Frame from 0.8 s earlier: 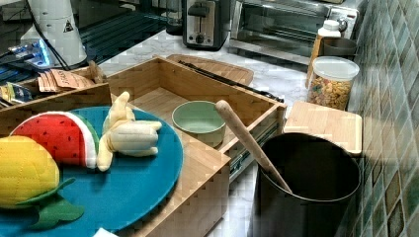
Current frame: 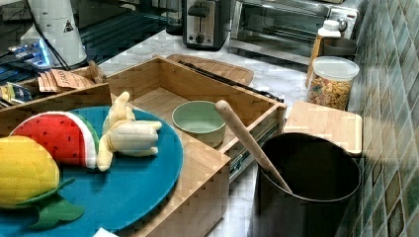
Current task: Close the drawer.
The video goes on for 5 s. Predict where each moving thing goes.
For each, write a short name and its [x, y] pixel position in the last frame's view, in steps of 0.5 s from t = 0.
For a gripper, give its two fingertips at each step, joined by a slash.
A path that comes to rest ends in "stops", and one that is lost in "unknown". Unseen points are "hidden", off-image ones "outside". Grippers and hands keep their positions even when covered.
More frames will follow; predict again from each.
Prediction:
wooden drawer with black handle: [189, 110] [189, 110] [189, 110] [189, 110] [189, 110] [189, 110] [189, 110] [187, 111] [185, 112] [172, 120] [158, 130]
light green bowl: [199, 122] [199, 122] [199, 122] [199, 122] [199, 122] [199, 122] [199, 122] [197, 123] [196, 124] [183, 133] [175, 139]
black robot gripper: outside [250, 23]/[254, 24] [250, 34]/[254, 35] [251, 48]/[255, 49] [251, 61]/[255, 61] [251, 70]/[255, 71] [251, 79]/[255, 81] [240, 82]/[245, 84] [228, 85]/[234, 87] [218, 93]/[224, 95] [205, 102]/[210, 104]

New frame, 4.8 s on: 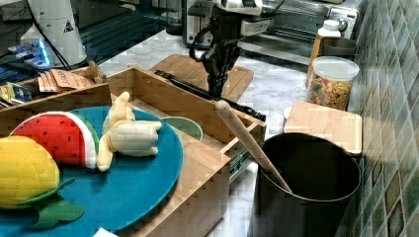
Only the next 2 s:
wooden drawer with black handle: [165, 125] [148, 137] [131, 150] [124, 155] [124, 155]
black robot gripper: [212, 98]/[217, 100] [195, 109]/[200, 111] [177, 120]/[182, 122] [170, 124]/[175, 126] [170, 124]/[175, 126]

